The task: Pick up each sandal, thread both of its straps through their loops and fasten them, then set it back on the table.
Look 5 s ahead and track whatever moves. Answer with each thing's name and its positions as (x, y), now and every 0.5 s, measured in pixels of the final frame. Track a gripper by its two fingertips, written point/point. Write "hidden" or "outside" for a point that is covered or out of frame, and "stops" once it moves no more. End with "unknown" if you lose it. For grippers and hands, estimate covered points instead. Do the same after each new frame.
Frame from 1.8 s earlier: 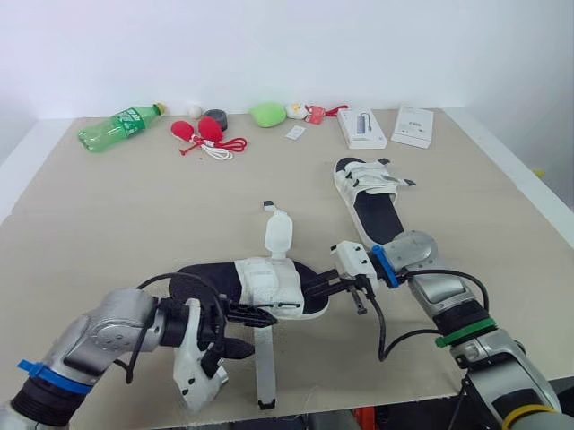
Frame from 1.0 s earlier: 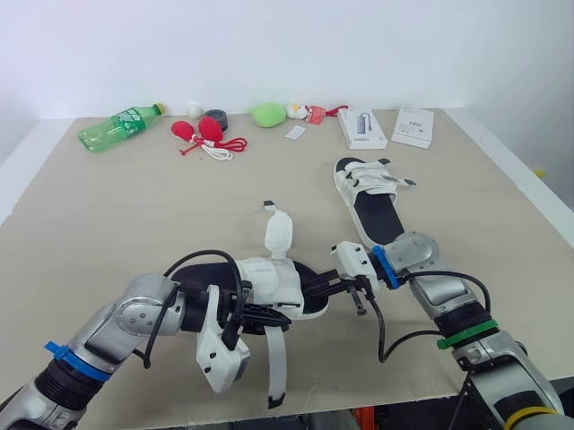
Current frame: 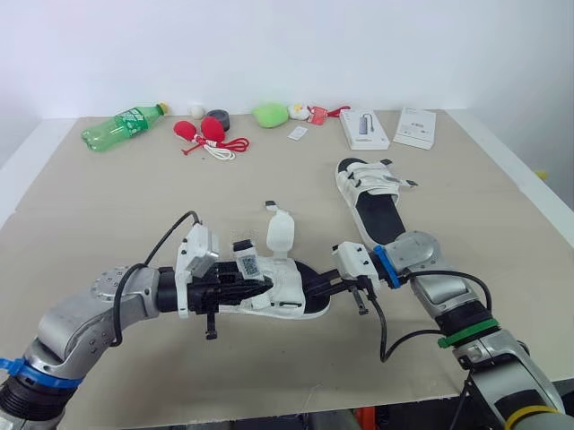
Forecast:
left gripper: (273, 282)/(273, 286) (273, 276)/(273, 279) (273, 269)/(273, 272) (274, 262)/(274, 265) (246, 219)/(254, 240) (282, 231)/(282, 235) (270, 256)/(270, 254) (258, 244)/(258, 245) (257, 231)/(258, 231) (277, 223)/(282, 218) (298, 206)/(305, 201)

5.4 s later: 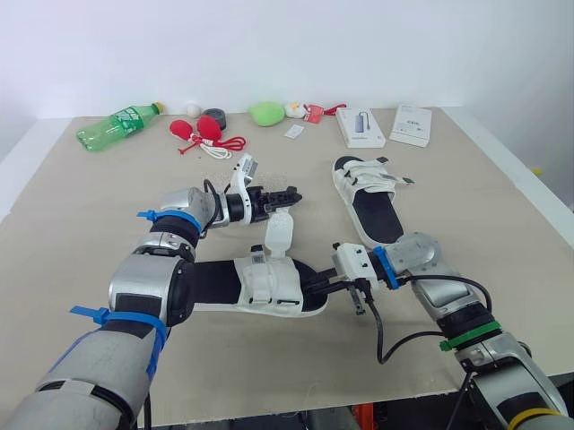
left gripper: (298, 201)/(302, 196) (297, 231)/(298, 230) (297, 262)/(294, 264) (299, 251)/(289, 273) (260, 225)/(260, 265) (259, 298)/(263, 339) (279, 313)/(289, 348) (281, 332)/(285, 341) (292, 286)/(294, 285) (299, 280)/(301, 279) (305, 283)/(307, 282)

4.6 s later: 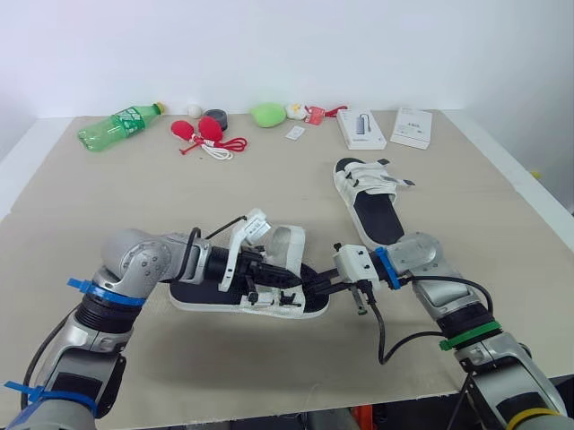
left gripper: (300, 282)/(302, 281) (307, 283)/(309, 282) (304, 286)/(306, 286) (303, 289)/(305, 289) (304, 291)/(305, 292) (303, 292)/(305, 297) (300, 289)/(305, 311) (301, 267)/(306, 285) (300, 272)/(304, 281) (297, 286)/(302, 304) (291, 298)/(298, 323)

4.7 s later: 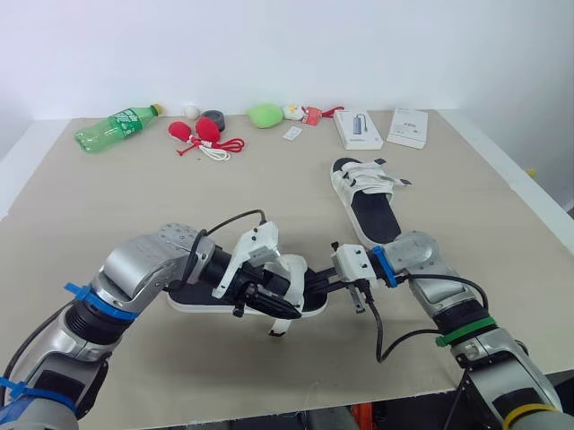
left gripper: (295, 288)/(301, 315) (288, 304)/(295, 329) (281, 319)/(289, 342) (284, 318)/(293, 341) (284, 312)/(293, 336) (290, 322)/(296, 334) (296, 348)/(297, 352) (290, 360)/(293, 391) (253, 296)/(250, 340) (284, 321)/(269, 348) (306, 339)/(298, 350)

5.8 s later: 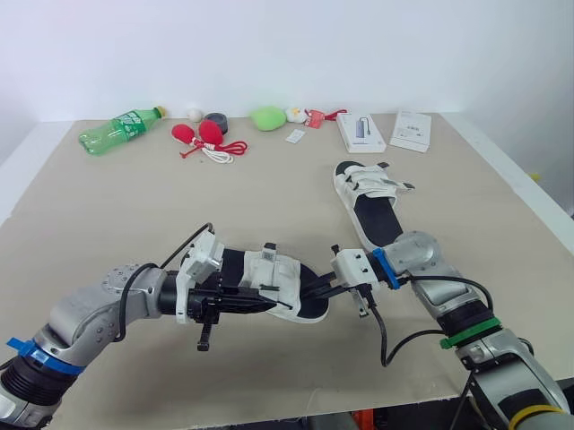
white sandal with black insole: (256, 282) (257, 279) (255, 277) (255, 277) (254, 277) (254, 277) (252, 278) (252, 278) (262, 279) (262, 279) (265, 274)
left gripper: (275, 300)/(276, 305) (282, 276)/(282, 279) (300, 261)/(300, 263) (296, 249)/(297, 256) (289, 217)/(295, 238) (297, 236)/(300, 238) (285, 243)/(286, 242) (269, 185)/(269, 187) (226, 211)/(236, 252) (260, 233)/(252, 266) (281, 233)/(270, 256)
right gripper: (295, 291)/(297, 297) (295, 290)/(297, 297) (293, 288)/(295, 295) (293, 288)/(295, 295) (292, 287)/(294, 294) (292, 287)/(293, 293) (291, 287)/(292, 293) (291, 287)/(292, 293) (317, 251)/(321, 288) (347, 246)/(355, 289) (345, 247)/(351, 294)

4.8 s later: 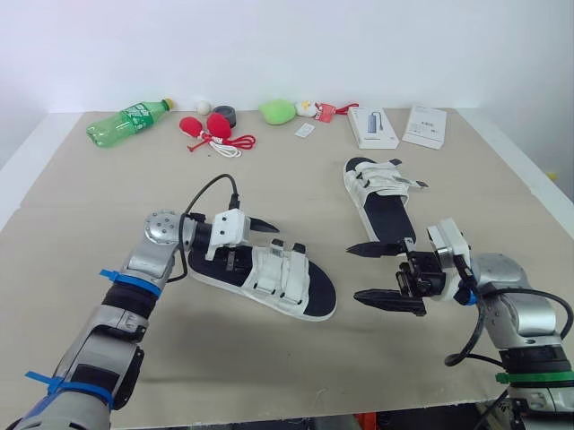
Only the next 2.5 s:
white sandal with black insole: (262, 279) (269, 266) (182, 193) (184, 198) (187, 204) (189, 210)
left gripper: (280, 230)/(266, 262) (282, 236)/(275, 247) (172, 174)/(181, 179) (163, 186)/(180, 198) (154, 198)/(178, 216) (145, 211)/(177, 235)
right gripper: (346, 250)/(353, 297) (344, 244)/(348, 290) (330, 203)/(324, 237) (330, 205)/(324, 240) (330, 208)/(325, 242) (330, 210)/(326, 245)

